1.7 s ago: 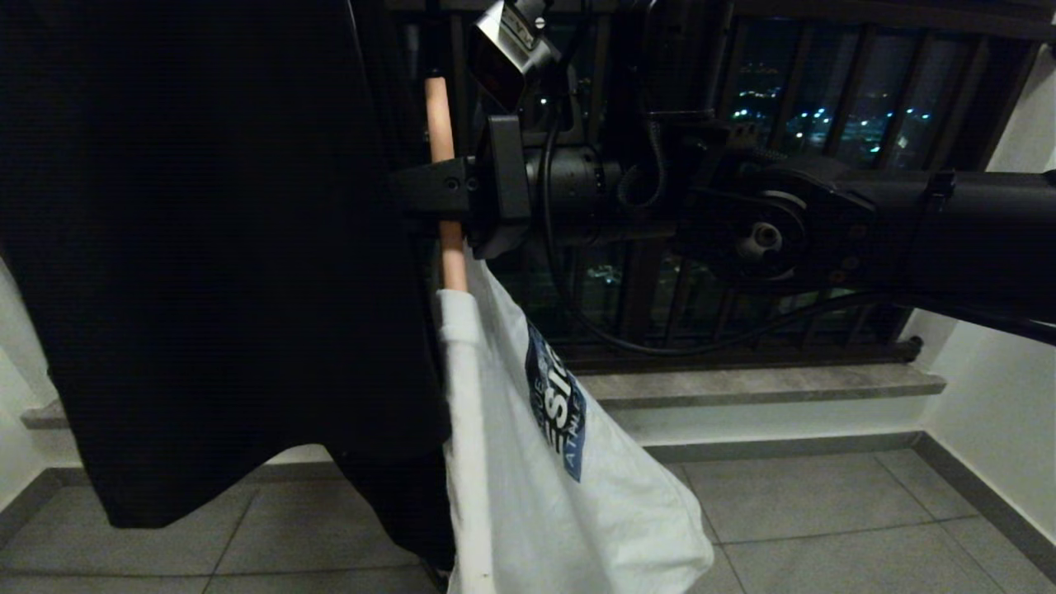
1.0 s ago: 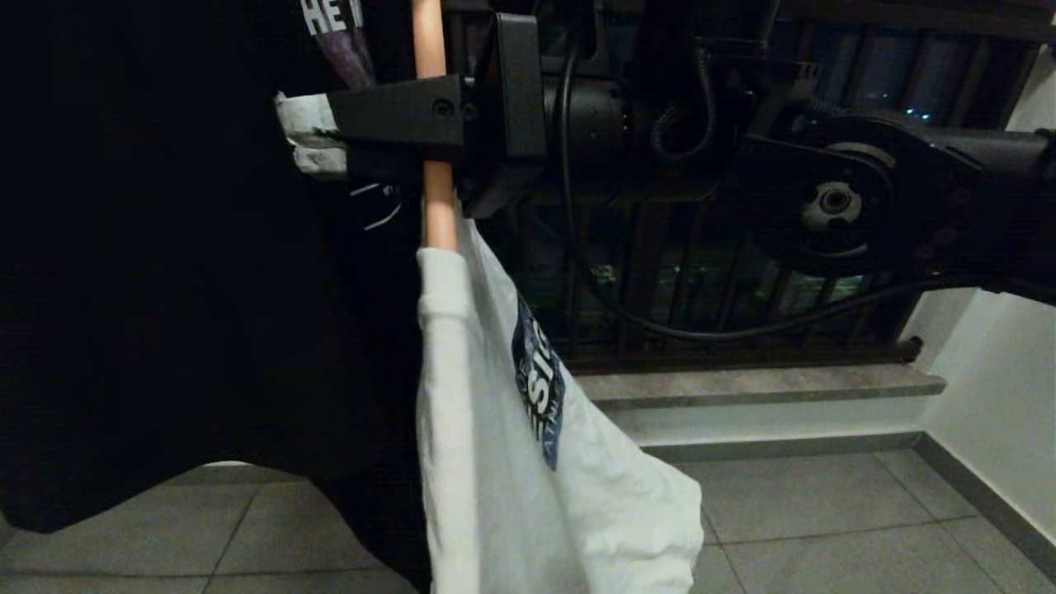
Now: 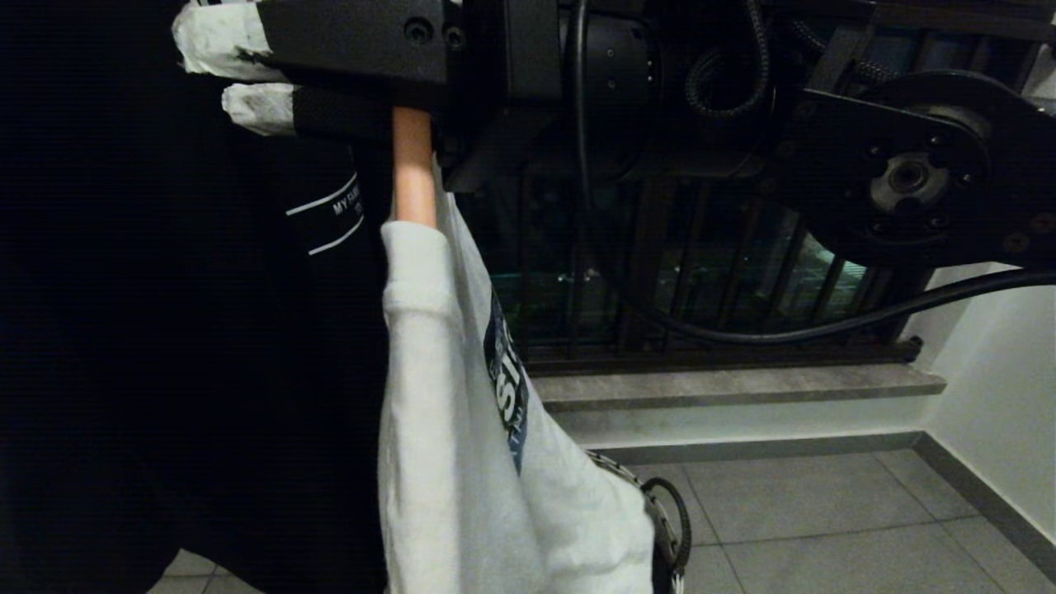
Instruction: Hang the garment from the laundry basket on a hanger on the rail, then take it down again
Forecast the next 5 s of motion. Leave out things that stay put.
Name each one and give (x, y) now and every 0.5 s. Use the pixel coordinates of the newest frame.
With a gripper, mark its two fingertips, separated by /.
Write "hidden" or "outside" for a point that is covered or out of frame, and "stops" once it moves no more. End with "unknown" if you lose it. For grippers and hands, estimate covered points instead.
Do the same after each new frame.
white printed T-shirt: (488, 442) (495, 433) (501, 424) (524, 438) (559, 467) (568, 497) (559, 517) (560, 524) (565, 526) (571, 527) (577, 528)
wooden hanger: (412, 109) (461, 103) (510, 97) (554, 135) (595, 204) (610, 278) (611, 333) (620, 367) (614, 385) (605, 399) (595, 414)
black printed T-shirt: (190, 289) (207, 268) (224, 248) (229, 255) (225, 283) (223, 303) (209, 291) (233, 253) (235, 259) (229, 277) (223, 295)
robot's right gripper: (136, 17)/(193, 74) (172, 63)/(220, 107) (333, 98)/(352, 126) (466, 86)/(472, 114) (527, 210)/(530, 221) (539, 292)/(543, 297) (548, 351)/(552, 352) (565, 379)/(570, 378) (565, 405)/(572, 402) (567, 430)/(576, 425) (559, 456)/(570, 449)

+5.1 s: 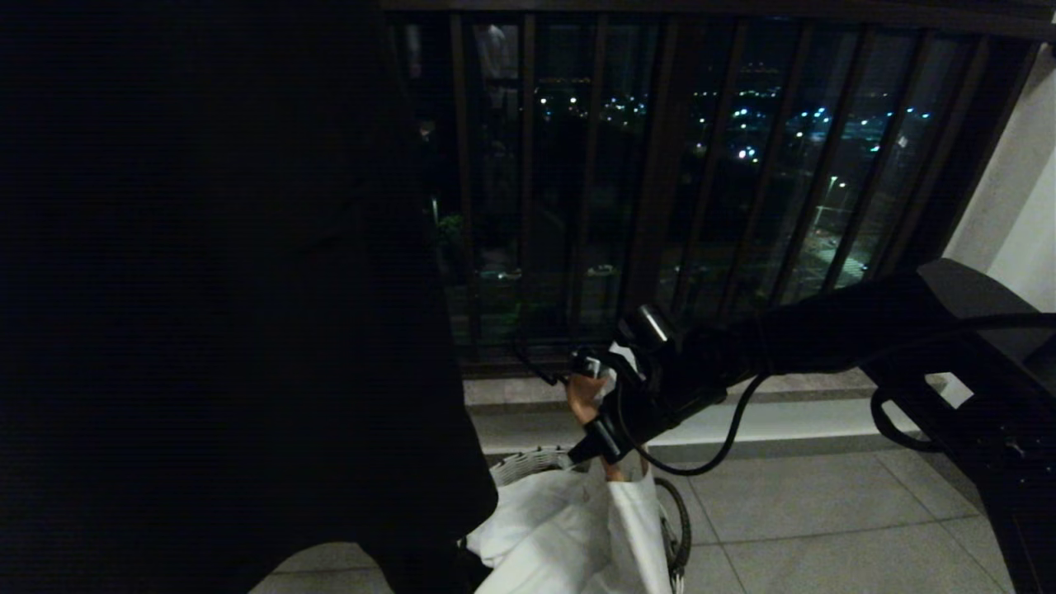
wooden hanger: (594, 416) (580, 429) (570, 435) (560, 437) (541, 436) (537, 433) (541, 428) (545, 429) (542, 449) (537, 467) (531, 484)
black printed T-shirt: (223, 297) (210, 287) (214, 273) (228, 252) (234, 252) (225, 276) (210, 296) (209, 283) (226, 252) (226, 261) (220, 285)
robot's right gripper: (556, 458)/(567, 450) (553, 474)/(565, 465) (562, 487)/(574, 475) (555, 477)/(566, 465) (546, 464)/(552, 457) (542, 464)/(548, 457) (553, 447)/(560, 442) (554, 439)/(561, 434) (554, 449)/(561, 443) (549, 459)/(555, 454) (543, 469)/(561, 453)

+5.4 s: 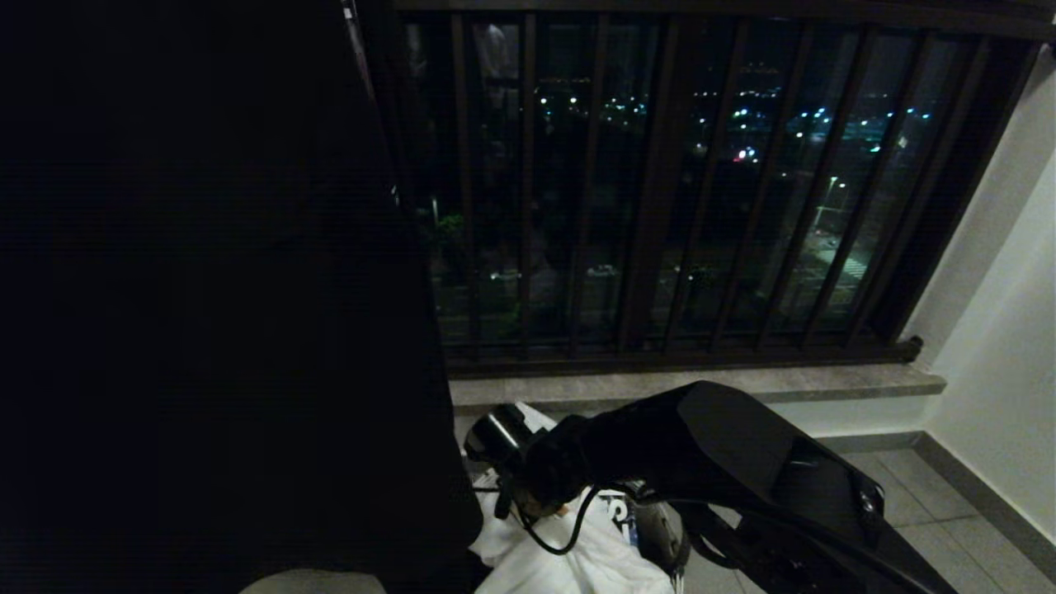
wooden hanger: (526, 498) (516, 516) stops
black printed T-shirt: (214, 304) (207, 292) (214, 264) (228, 248) (232, 258) (219, 278) (209, 290) (214, 280) (225, 261) (234, 245) (226, 263)
robot's right gripper: (527, 495)/(561, 462) (492, 515)/(541, 473) (518, 513)/(555, 488) (600, 509)/(602, 508) (767, 480)/(769, 480) (1048, 464)/(1050, 464) outside outside outside outside outside

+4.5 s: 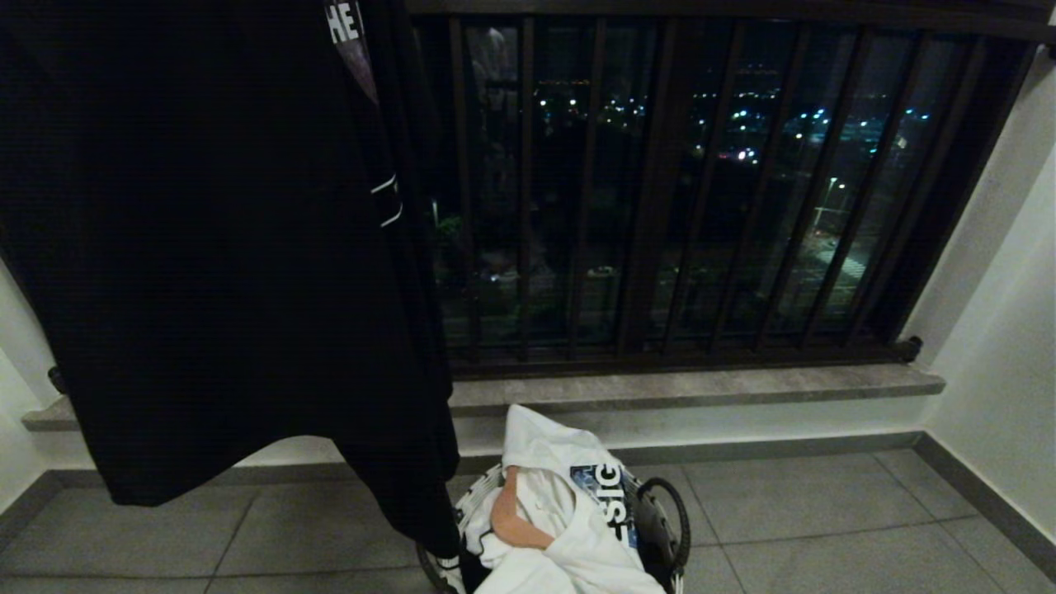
white printed T-shirt: (561, 513) (560, 514) (560, 515) (559, 517) (556, 527) (554, 537) (551, 547) (551, 554) (551, 560) stops
wooden hanger: (516, 516) (516, 518) (515, 519) (515, 521) (513, 538) (511, 556) (510, 572) (510, 580) (512, 585) stops
black printed T-shirt: (234, 244) (226, 262) (219, 280) (213, 298) (235, 309) (258, 320) (281, 337) (310, 387) (324, 417) (334, 431) (357, 439)
wooden hanger: hidden hidden hidden hidden hidden hidden (278, 31) (315, 115) (323, 196) (329, 236) (343, 262)

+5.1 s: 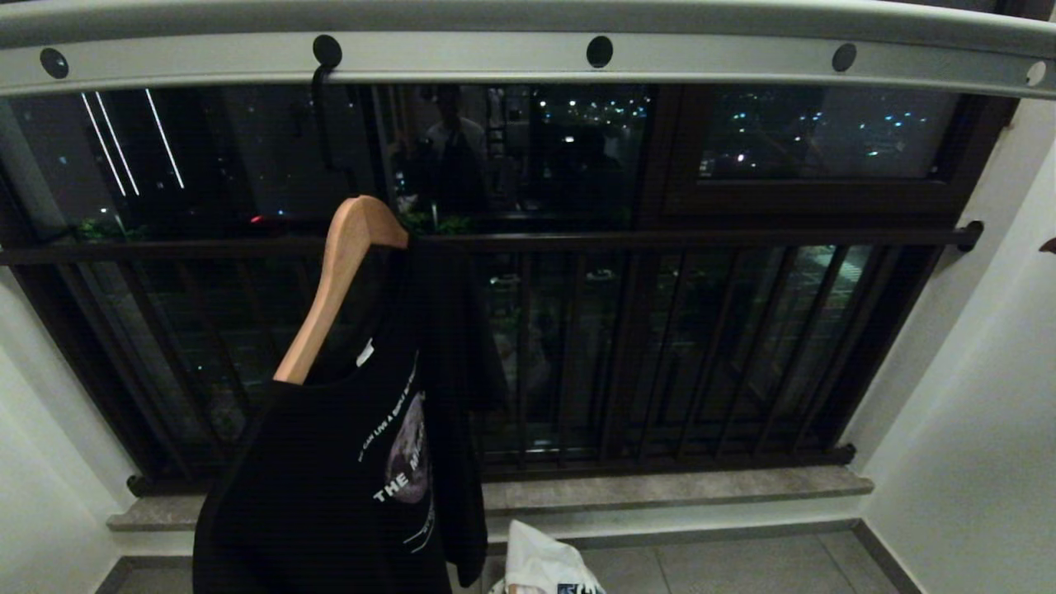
robot's left gripper: outside outside outside outside outside outside outside outside (8, 321)/(11, 321) (134, 322)/(136, 321) (96, 289)/(95, 288)

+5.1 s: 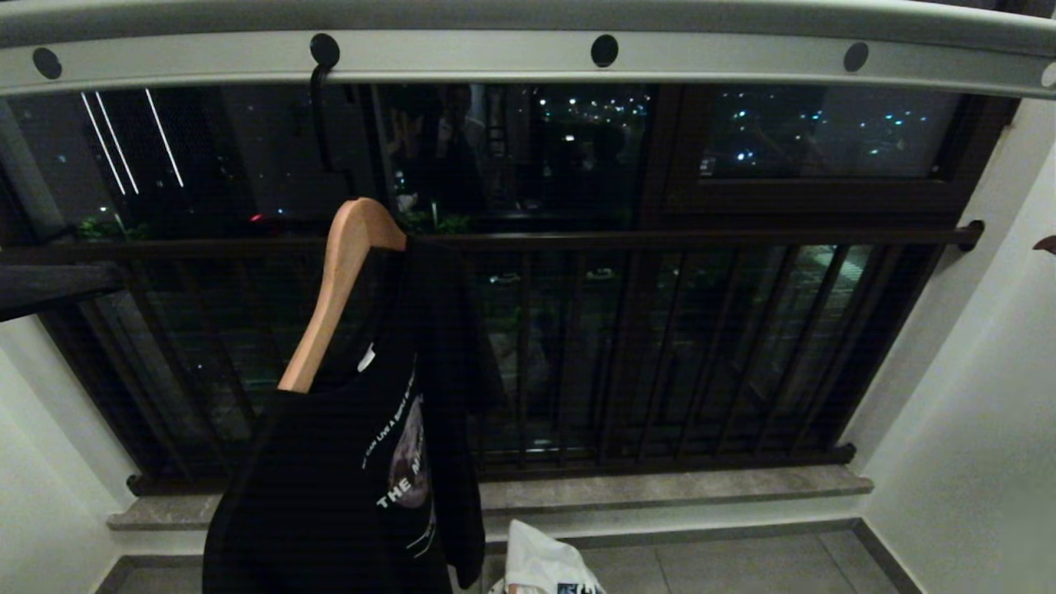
black printed T-shirt: (363, 444) (366, 442) (365, 446) (361, 451) (356, 454) (364, 445) (381, 441) (407, 453) (430, 463) (422, 452) (416, 449)
wooden hanger: (345, 272) (348, 271) (348, 276) (344, 283) (340, 287) (344, 279) (359, 271) (378, 273) (383, 284) (379, 277) (378, 272)
robot's left gripper: (97, 287)/(95, 286) (165, 308)/(164, 307) (212, 322)/(211, 322) (247, 314)/(246, 313) (280, 312)/(275, 313) (326, 320)/(309, 329) (362, 310)/(335, 329) (389, 313)/(367, 329) (411, 310)/(404, 324) (406, 314)/(396, 333) (389, 327)/(385, 343)

